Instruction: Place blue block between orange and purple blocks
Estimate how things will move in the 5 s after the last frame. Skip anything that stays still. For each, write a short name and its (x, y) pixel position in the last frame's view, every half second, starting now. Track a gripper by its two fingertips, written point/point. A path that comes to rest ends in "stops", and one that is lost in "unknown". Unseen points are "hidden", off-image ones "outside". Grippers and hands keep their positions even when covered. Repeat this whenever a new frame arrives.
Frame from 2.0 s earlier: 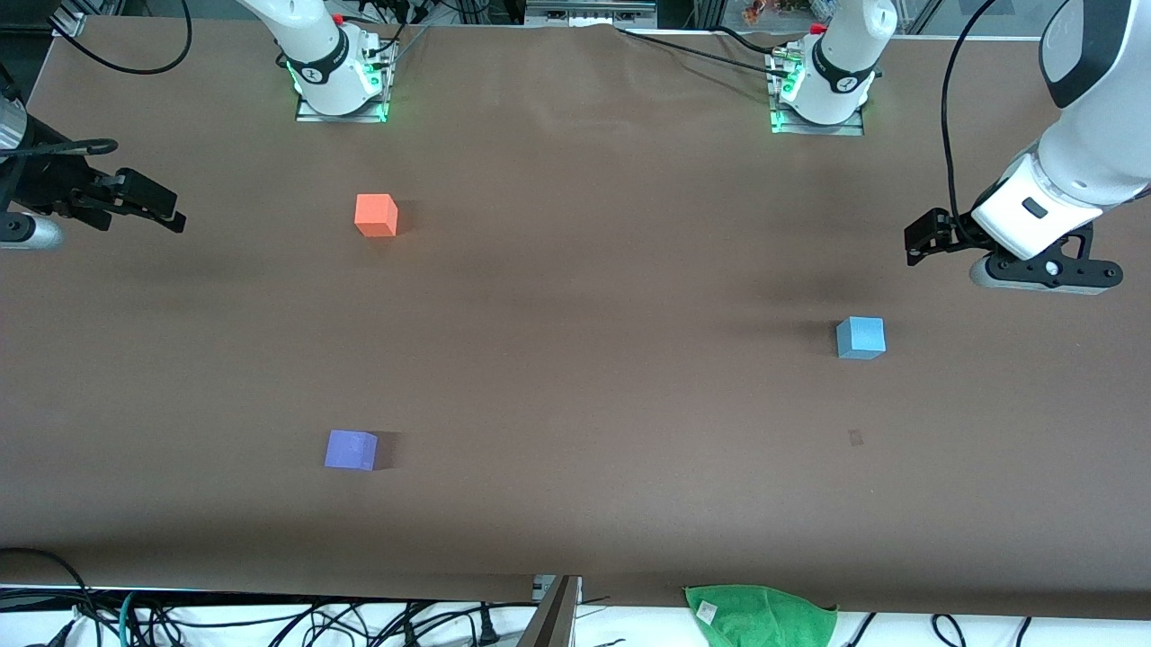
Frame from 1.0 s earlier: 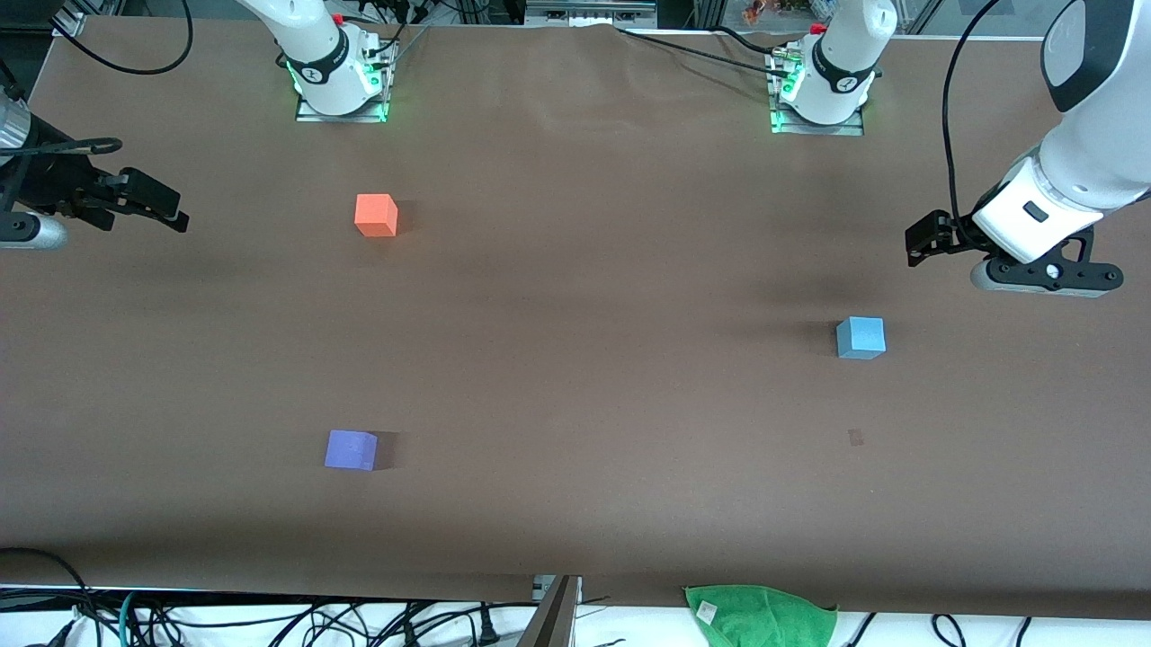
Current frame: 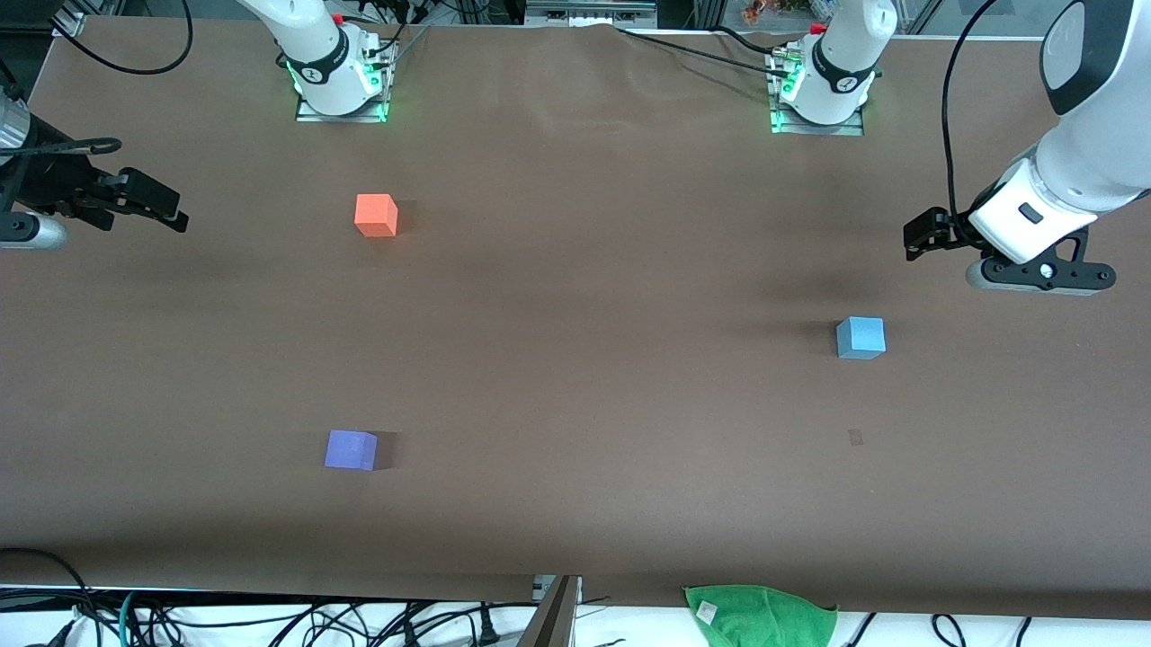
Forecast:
light blue block: (861, 338) (861, 338) (861, 338) (861, 338) (861, 338) (861, 338) (861, 339) (838, 344) (788, 341) hidden hidden
robot's left gripper: (911, 254)/(979, 258) (896, 254)/(961, 259) (878, 261)/(938, 270) (869, 314)/(924, 321) (845, 332)/(894, 338) (839, 332)/(886, 338) (839, 338)/(868, 341) (824, 341)/(854, 348) (727, 325)/(760, 332) (636, 328)/(668, 329) (590, 317)/(622, 318)

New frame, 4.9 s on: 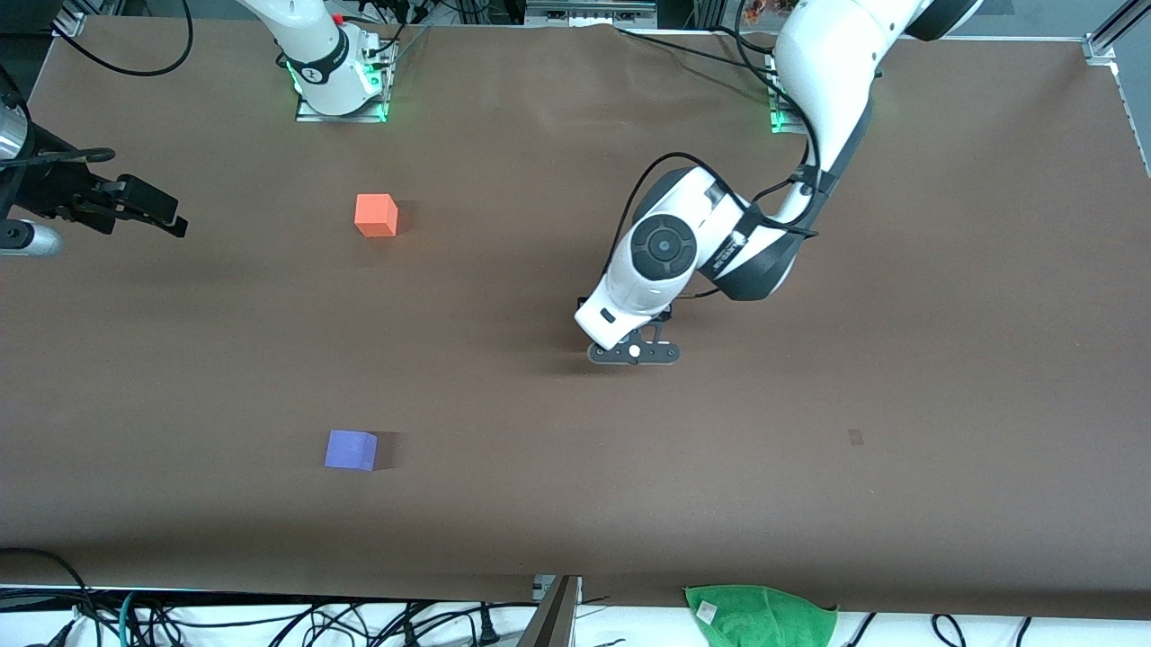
light blue block: hidden hidden hidden (570, 315) (570, 315) (570, 315) (570, 315) (570, 315) (570, 315) (554, 321) (433, 331)
robot's left gripper: (598, 320)/(630, 320) (562, 310)/(591, 312) (553, 311)/(590, 313) (572, 292)/(624, 292) (724, 263)/(790, 254) (876, 250)/(949, 246) (900, 259)/(971, 268) (931, 254)/(1004, 259) (931, 227)/(1002, 232) (949, 216)/(1020, 218) (948, 215)/(1019, 217)
robot's right gripper: (115, 227)/(181, 230) (130, 240)/(195, 244) (145, 251)/(208, 256) (153, 257)/(215, 262) (243, 263)/(301, 267) (455, 296)/(506, 307) (526, 304)/(574, 308) (545, 311)/(593, 312) (544, 310)/(590, 311) (547, 317)/(576, 318) (407, 335)/(441, 337)

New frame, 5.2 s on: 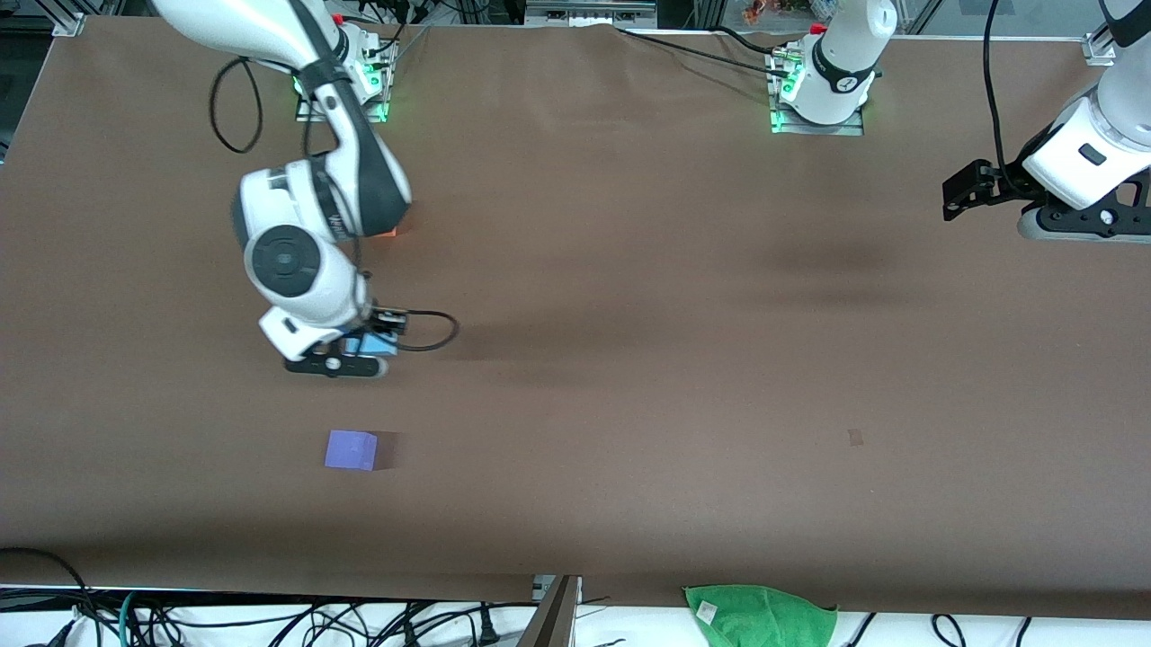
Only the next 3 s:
robot's left gripper: (948, 214)/(1020, 216) (941, 215)/(1013, 219) (944, 231)/(1016, 234) stops
robot's right gripper: (354, 329)/(388, 331) (351, 315)/(381, 318) (351, 313)/(380, 316) (354, 312)/(383, 315) (337, 308)/(386, 314) (240, 273)/(302, 278) (186, 199)/(254, 200)

